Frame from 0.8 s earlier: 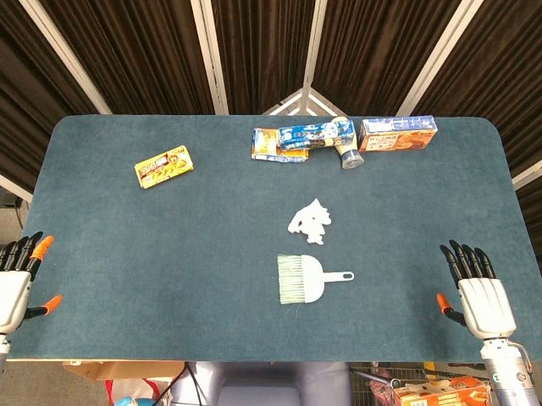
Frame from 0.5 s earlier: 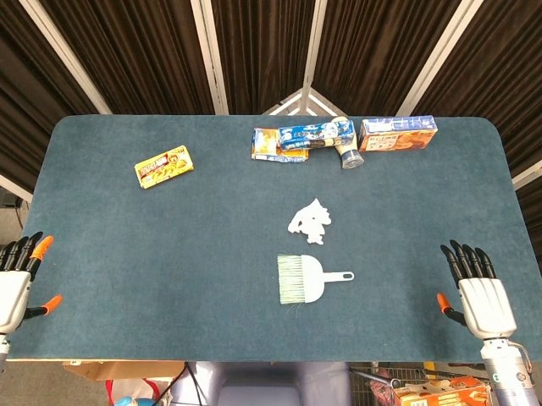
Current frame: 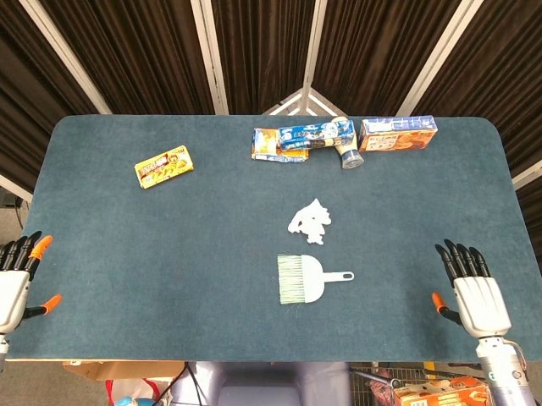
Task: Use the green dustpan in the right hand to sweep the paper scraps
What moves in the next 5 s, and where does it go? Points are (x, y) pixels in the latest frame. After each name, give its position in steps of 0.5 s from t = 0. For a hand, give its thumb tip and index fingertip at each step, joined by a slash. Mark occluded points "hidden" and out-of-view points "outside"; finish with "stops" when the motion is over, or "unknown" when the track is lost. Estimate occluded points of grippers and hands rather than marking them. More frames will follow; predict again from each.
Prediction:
green hand brush: (308, 278) (308, 278) (308, 278) (308, 278) (308, 278) (309, 279) (308, 278) (299, 258) (298, 240) (329, 213) (351, 196)
large white paper scrap: (313, 213) (313, 213) (313, 213) (313, 213) (313, 213) (313, 213) (313, 213) (313, 213) (313, 213) (326, 200) (332, 188)
small white paper scrap: (296, 225) (296, 225) (296, 225) (296, 225) (296, 225) (296, 225) (296, 225) (296, 225) hidden (324, 205) (324, 204)
medium white paper scrap: (314, 233) (314, 233) (314, 233) (314, 233) (314, 233) (314, 233) (314, 233) (314, 233) (314, 233) (321, 228) (332, 232)
right robot hand: (434, 293)/(437, 245) (394, 285)/(386, 245) (341, 287)/(335, 261) (334, 286)/(328, 261) (335, 287)/(330, 262) (338, 287)/(334, 265) (337, 284)/(334, 263) (330, 261)/(326, 241) (326, 243)/(321, 223) (356, 218)/(352, 197) (380, 201)/(375, 178)

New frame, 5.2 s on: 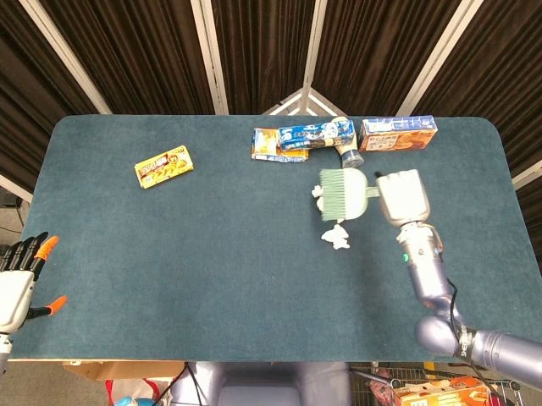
green hand brush: (352, 194) (308, 225) (354, 212) (385, 196) (356, 194) (328, 202) (357, 194) (393, 185) (366, 222) (321, 263) (305, 272)
large white paper scrap: (331, 185) (331, 185) (331, 185) (331, 186) (331, 187) (331, 187) (342, 185) (360, 182) stops
small white paper scrap: (324, 204) (324, 204) (335, 208) (336, 208) (326, 206) hidden hidden (366, 205) stops
medium white paper scrap: (335, 237) (335, 238) (344, 232) (357, 226) stops
right robot hand: (382, 198)/(377, 175) (333, 227)/(328, 205) (378, 215)/(374, 194) (407, 200)/(404, 177) (379, 196)/(375, 174) (348, 200)/(344, 180) (376, 192)/(373, 172) (418, 188)/(414, 166) (398, 225)/(392, 202) (351, 263)/(344, 241) (348, 266)/(338, 238)

